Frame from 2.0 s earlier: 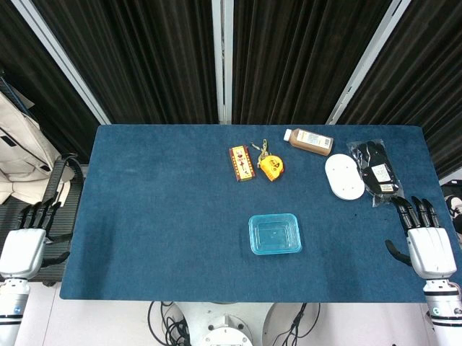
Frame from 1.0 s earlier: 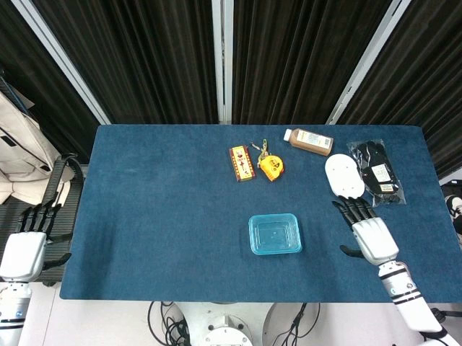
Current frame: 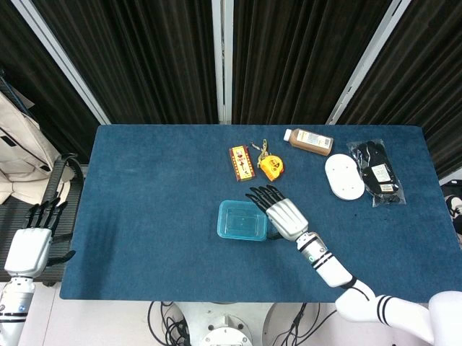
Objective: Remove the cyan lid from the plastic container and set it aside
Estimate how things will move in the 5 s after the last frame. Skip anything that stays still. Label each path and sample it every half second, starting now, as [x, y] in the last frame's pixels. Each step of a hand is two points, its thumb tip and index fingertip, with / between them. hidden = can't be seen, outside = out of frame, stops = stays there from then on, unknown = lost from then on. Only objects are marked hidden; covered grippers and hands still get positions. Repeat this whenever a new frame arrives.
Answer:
left robot hand: [75, 252]/[67, 202] [115, 241]/[123, 193] [180, 236]/[205, 192] [215, 244]/[240, 200] [222, 241]/[243, 197] [226, 240]/[247, 197] [229, 239]/[246, 197] [234, 238]/[248, 196] stops
right robot hand: [268, 237]/[245, 195] [296, 231]/[283, 187] [344, 226]/[343, 177] [347, 230]/[349, 182] [347, 232]/[349, 184] [349, 234]/[352, 186] [331, 240]/[330, 193] [285, 244]/[276, 201] [274, 243]/[263, 205] [270, 242]/[259, 204] [267, 242]/[256, 203]

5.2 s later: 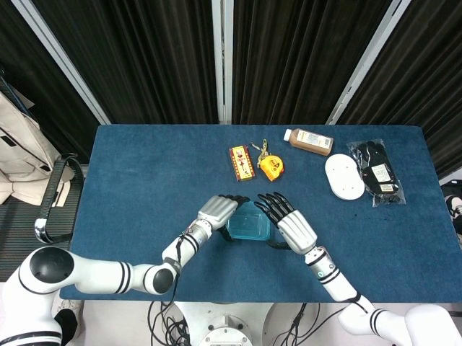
cyan plastic lid: [246, 220] [245, 219] [245, 219] [247, 218] [247, 220] [246, 217] [252, 206] [274, 193] [311, 193] [314, 207] [315, 217]
left robot hand: [233, 241]/[250, 199] [232, 240]/[249, 198] [232, 240]/[249, 198] [232, 241]/[250, 199] [232, 243]/[252, 200] [226, 238]/[245, 194] [211, 228]/[226, 183] [184, 215]/[191, 169] [145, 208]/[144, 162] [121, 212]/[114, 165] [88, 217]/[74, 167]
right robot hand: [266, 241]/[254, 203] [265, 240]/[253, 201] [263, 239]/[253, 200] [262, 238]/[254, 209] [264, 231]/[258, 220] [265, 227]/[260, 221] [270, 216]/[266, 208] [292, 203]/[288, 193] [326, 202]/[324, 182] [331, 220]/[332, 173] [366, 231]/[371, 188]

